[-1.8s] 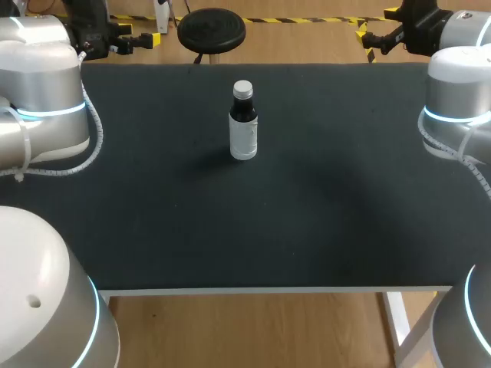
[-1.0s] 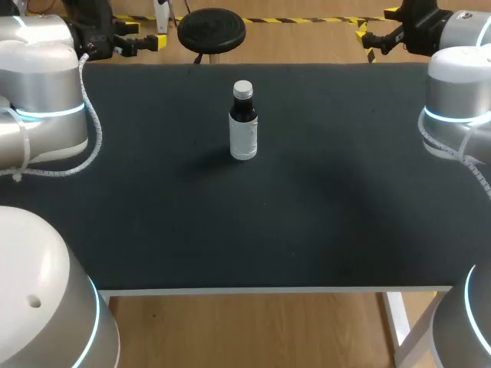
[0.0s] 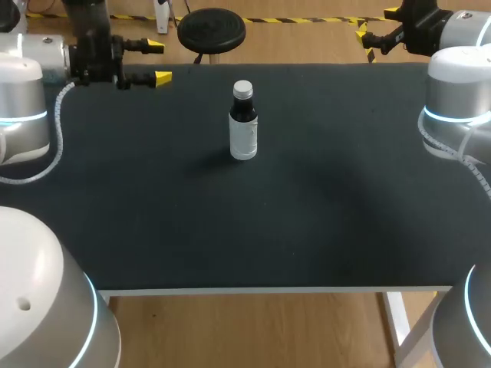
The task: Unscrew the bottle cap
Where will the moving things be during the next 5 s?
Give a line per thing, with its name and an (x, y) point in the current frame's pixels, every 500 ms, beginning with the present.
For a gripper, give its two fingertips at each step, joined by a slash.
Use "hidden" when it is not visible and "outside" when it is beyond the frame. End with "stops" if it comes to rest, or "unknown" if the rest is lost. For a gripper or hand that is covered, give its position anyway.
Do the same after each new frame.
robot's left gripper: (164, 48)/(171, 72) (169, 54)/(172, 78) (179, 64)/(180, 87) (199, 79)/(197, 104) (214, 83)/(214, 108) (220, 82)/(219, 107) (232, 87)/(230, 112) (237, 90)/(235, 115) (245, 94)/(242, 118) (250, 91)/(246, 115) (251, 91)/(247, 113)

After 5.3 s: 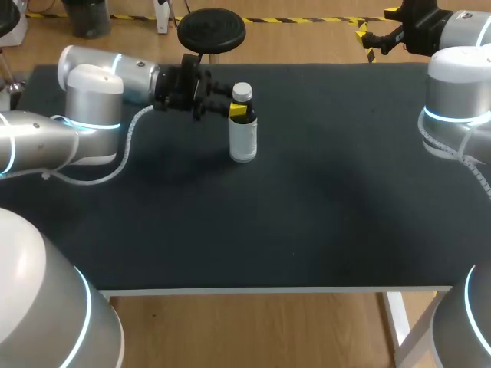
robot's right gripper: (355, 34)/(381, 15) (355, 34)/(381, 15) (355, 34)/(381, 15) (355, 34)/(380, 15) (355, 34)/(381, 15) (346, 47)/(365, 25) (335, 50)/(343, 28) (334, 50)/(336, 28) (330, 50)/(329, 27) (303, 56)/(301, 31) (277, 68)/(275, 45)

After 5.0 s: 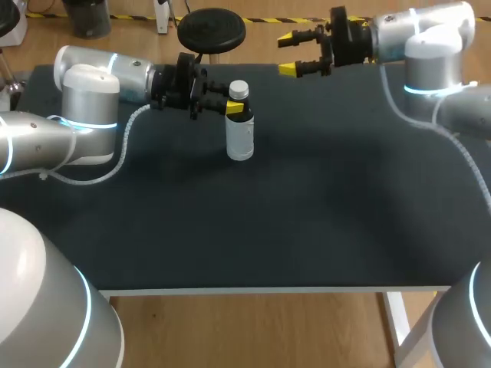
robot's right gripper: (277, 68)/(275, 45) (259, 78)/(257, 55) (247, 83)/(245, 62) (241, 89)/(240, 67) (235, 92)/(235, 70) (226, 93)/(232, 71) (223, 96)/(233, 74) (213, 97)/(227, 75) (212, 96)/(228, 74) (215, 99)/(234, 78) (218, 98)/(238, 78)

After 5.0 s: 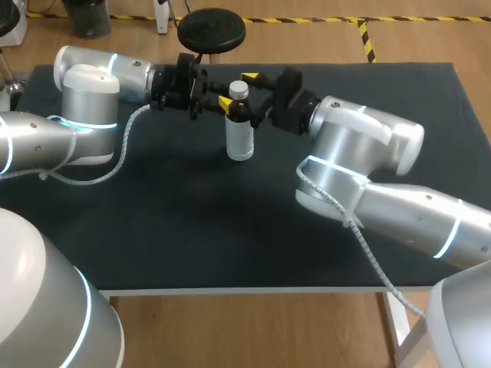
robot's right gripper: (218, 98)/(238, 78) (219, 96)/(240, 76) (222, 95)/(243, 76) (224, 93)/(240, 79) (228, 89)/(237, 81) (229, 90)/(237, 82) (239, 87)/(244, 78) stops

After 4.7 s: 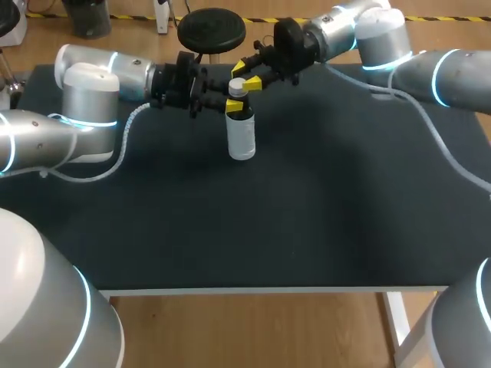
robot's right gripper: (240, 87)/(231, 78) (236, 82)/(235, 81) (250, 84)/(232, 68) (248, 80)/(227, 63) (251, 83)/(231, 66) (249, 87)/(232, 71) (243, 91)/(235, 72) (237, 90)/(240, 71) (230, 91)/(244, 71) (223, 90)/(242, 71) (223, 87)/(236, 74)

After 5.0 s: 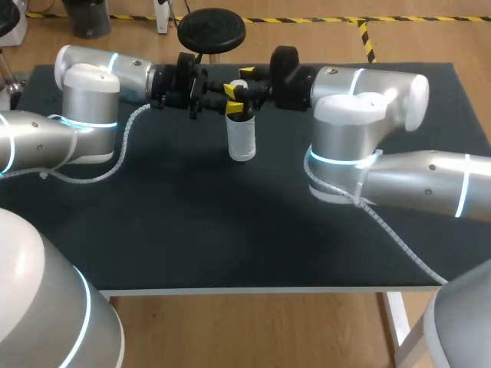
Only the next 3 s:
white bottle cap: (238, 89) (239, 89) (240, 87) (238, 84) (241, 72) (266, 82) (290, 94)
robot's right gripper: (223, 87)/(236, 74) (224, 86)/(231, 78) (226, 87)/(231, 77) (227, 84)/(226, 73) (228, 75)/(224, 64) (258, 68)/(253, 59) (285, 104)/(282, 96)

